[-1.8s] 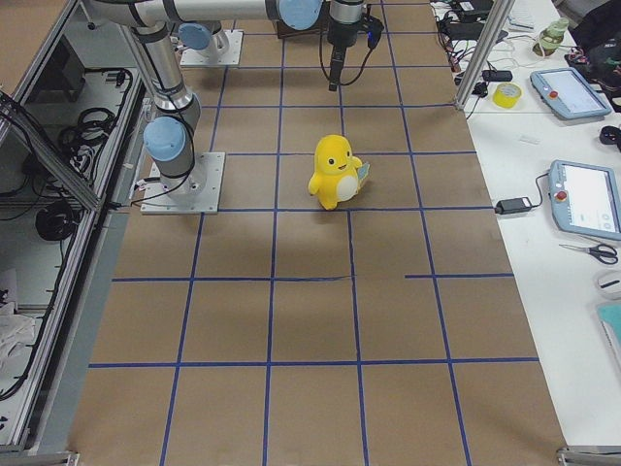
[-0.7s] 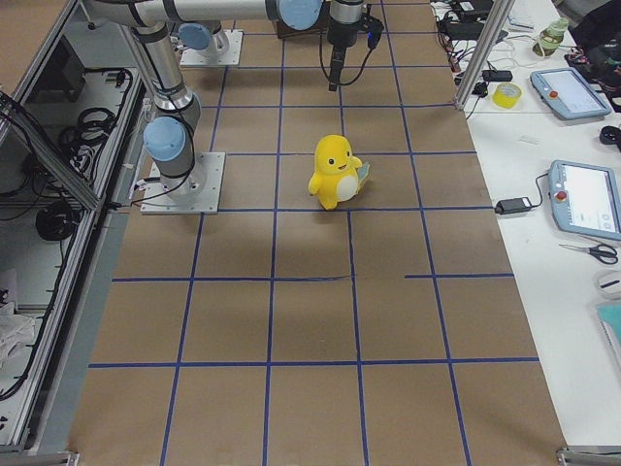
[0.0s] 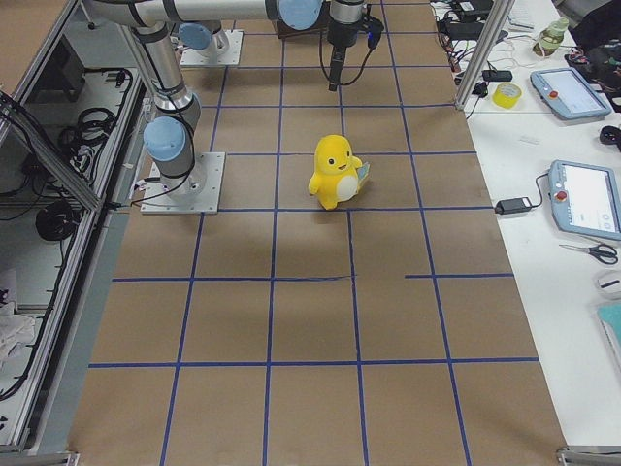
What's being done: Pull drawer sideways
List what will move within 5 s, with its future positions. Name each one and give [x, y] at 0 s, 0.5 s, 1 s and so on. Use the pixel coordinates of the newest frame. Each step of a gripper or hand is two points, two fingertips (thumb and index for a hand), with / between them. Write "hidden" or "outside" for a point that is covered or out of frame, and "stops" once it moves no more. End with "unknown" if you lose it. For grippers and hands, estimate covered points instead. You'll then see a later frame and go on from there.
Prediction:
robot's left gripper: outside outside/[321, 1] outside/[322, 9] outside/[324, 7] outside outside/[327, 3] outside/[323, 10] outside/[319, 9] stops

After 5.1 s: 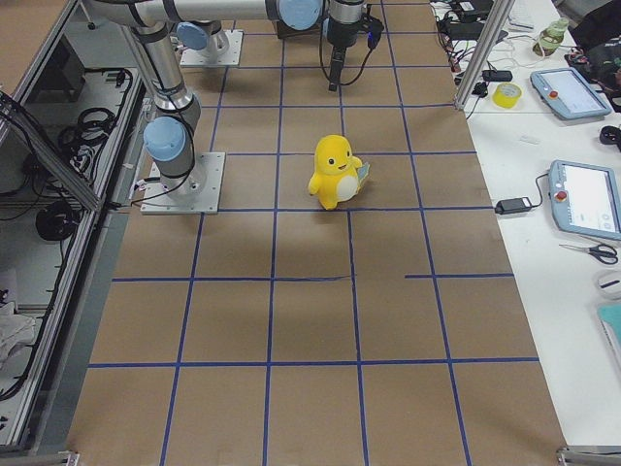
hand on the right: outside [63, 348]/[69, 342] [104, 275]/[110, 268] [112, 214]/[120, 209] outside outside outside outside outside outside outside
robot's left gripper: outside/[317, 6] outside/[316, 5] outside/[316, 3] outside/[316, 2] outside/[316, 2] outside/[317, 3] outside/[319, 4] [321, 1]/[321, 5] [322, 2]/[322, 6] [323, 3]/[323, 7] [325, 8]/[325, 9]

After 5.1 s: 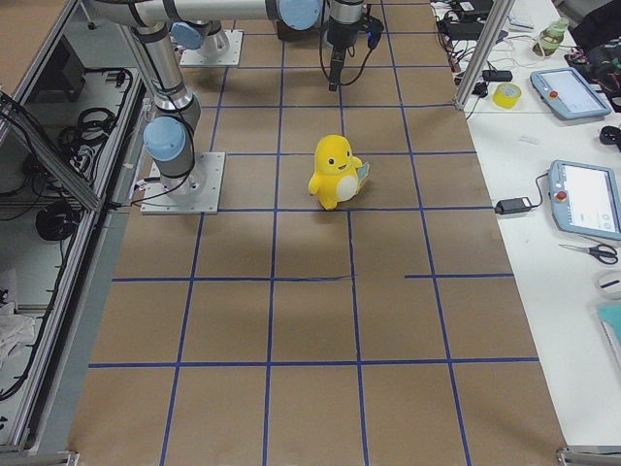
robot's left gripper: [325, 8]/[325, 9] [326, 8]/[326, 9] outside/[323, 14] outside/[320, 12] [320, 1]/[320, 7] [321, 3]/[320, 7] [323, 3]/[323, 7] [323, 5]/[323, 10] stops

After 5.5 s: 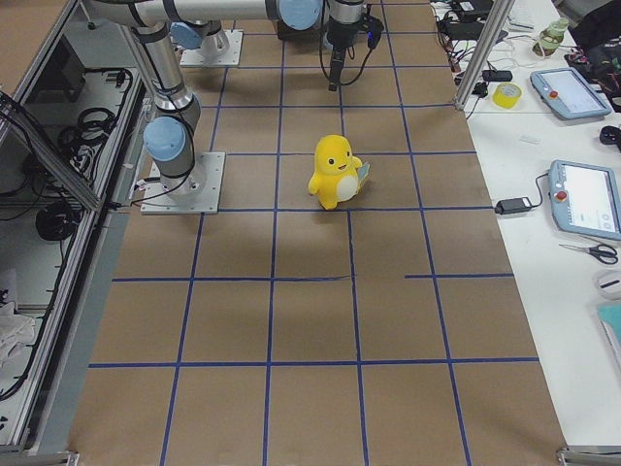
robot's left gripper: [326, 8]/[326, 12] [328, 9]/[328, 13] [328, 10]/[328, 15] [329, 11]/[329, 15] [329, 11]/[329, 16] [329, 12]/[329, 16] [330, 13]/[330, 17] [331, 14]/[331, 19] [332, 15]/[332, 18] [335, 7]/[334, 18] [338, 5]/[337, 25]

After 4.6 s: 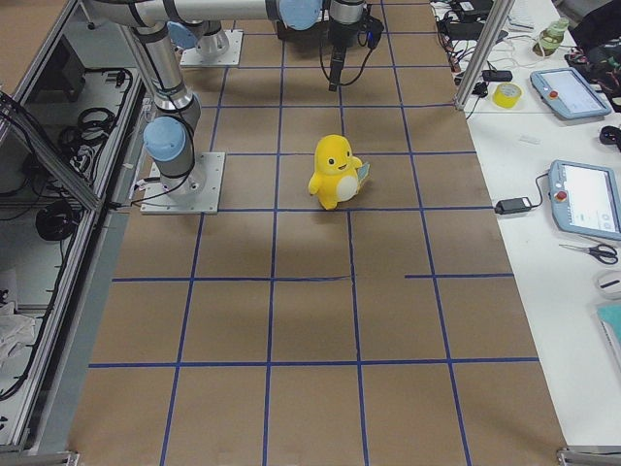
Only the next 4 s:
robot's left gripper: [335, 6]/[334, 22] [338, 0]/[337, 20] outside outside stops

